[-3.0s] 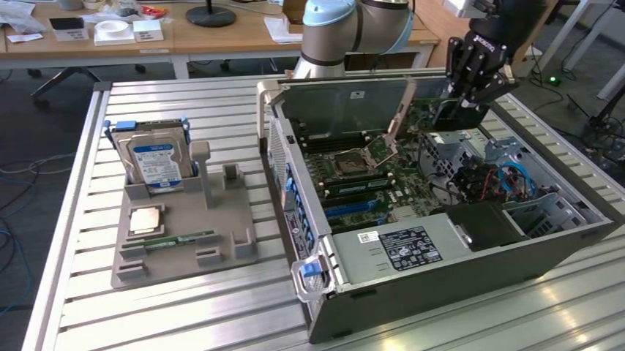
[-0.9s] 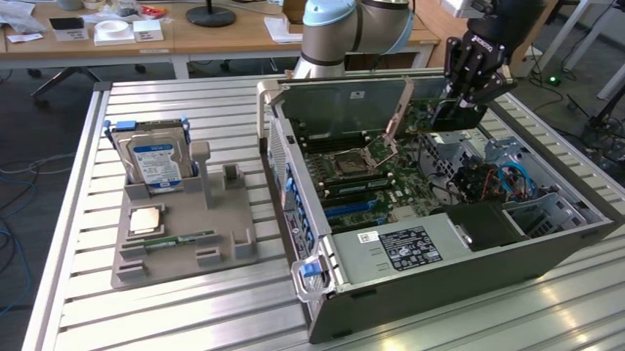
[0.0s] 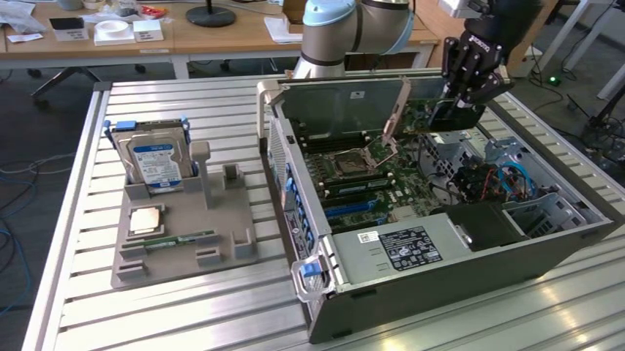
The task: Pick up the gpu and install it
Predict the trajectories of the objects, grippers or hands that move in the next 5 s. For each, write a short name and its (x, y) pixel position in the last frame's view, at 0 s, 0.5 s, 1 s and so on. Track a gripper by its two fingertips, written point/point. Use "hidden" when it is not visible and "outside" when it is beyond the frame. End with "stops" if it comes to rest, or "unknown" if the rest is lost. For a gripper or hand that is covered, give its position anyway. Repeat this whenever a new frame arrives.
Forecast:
graphics card: (434, 113) (430, 113) (430, 113) (430, 114) (429, 115) (427, 116) (419, 117) (412, 118) (406, 119) (404, 122) (402, 124)
gripper: (446, 111)/(452, 117) (442, 110)/(447, 117) (442, 110)/(447, 117) (443, 111)/(448, 117) (443, 112)/(448, 119) (440, 113)/(445, 119) (433, 114)/(439, 120) (426, 115)/(431, 121) (419, 115)/(424, 122) (416, 116)/(421, 123) (414, 120)/(419, 127)

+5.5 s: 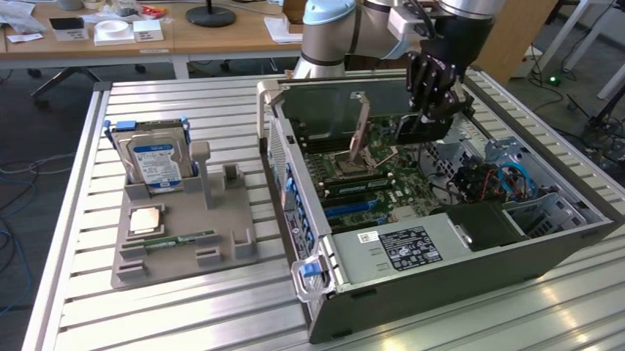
graphics card: (400, 127) (400, 130) (399, 132) (398, 133) (396, 135) (394, 137) (392, 140) (390, 143) (389, 145) (388, 148) (386, 151)
gripper: (413, 124)/(418, 131) (412, 128)/(417, 135) (412, 129)/(416, 136) (411, 130)/(416, 137) (406, 130)/(411, 137) (404, 132)/(409, 139) (403, 136)/(408, 143) (403, 138)/(407, 145) (402, 141)/(406, 148) (400, 145)/(404, 152) (398, 149)/(402, 156)

